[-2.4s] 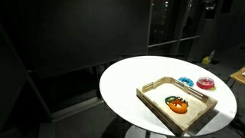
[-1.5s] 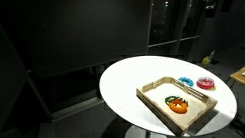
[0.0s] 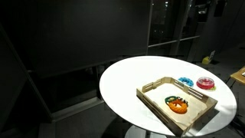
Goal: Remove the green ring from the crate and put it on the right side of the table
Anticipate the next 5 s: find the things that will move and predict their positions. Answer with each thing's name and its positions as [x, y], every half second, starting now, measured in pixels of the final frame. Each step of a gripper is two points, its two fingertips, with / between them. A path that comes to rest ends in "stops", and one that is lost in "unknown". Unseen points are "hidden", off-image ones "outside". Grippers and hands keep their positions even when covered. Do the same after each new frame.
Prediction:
gripper: [220, 17]/[205, 22] [204, 33]/[189, 38] [196, 41]/[181, 46] [195, 44]/[181, 49] [185, 62]/[172, 67] [185, 77]/[173, 83] [187, 87]/[175, 93] [187, 94]/[175, 101] [184, 95]/[172, 102] [180, 95]/[169, 102] [179, 97]/[168, 103]

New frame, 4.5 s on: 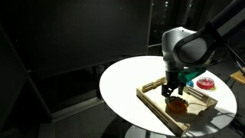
green ring: [171, 100] [171, 100] [171, 99] [171, 95] [171, 84] [176, 74] [183, 70] [187, 72] [188, 76] [188, 79] [187, 81]
gripper: [181, 95]/[169, 102] [179, 96]/[168, 103] [176, 97]/[168, 102] [175, 96]/[168, 100] [175, 86]/[167, 89] [180, 73]/[172, 75] [188, 70]/[179, 71] [192, 73]/[182, 74] [193, 77]/[183, 79] [195, 77]/[182, 79] [195, 75]/[182, 77]

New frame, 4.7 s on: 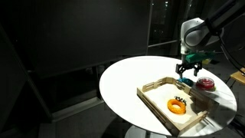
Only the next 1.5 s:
gripper: [195, 76]/[182, 79] [196, 73]/[182, 75] [198, 66]/[185, 69] [205, 54]/[191, 56]

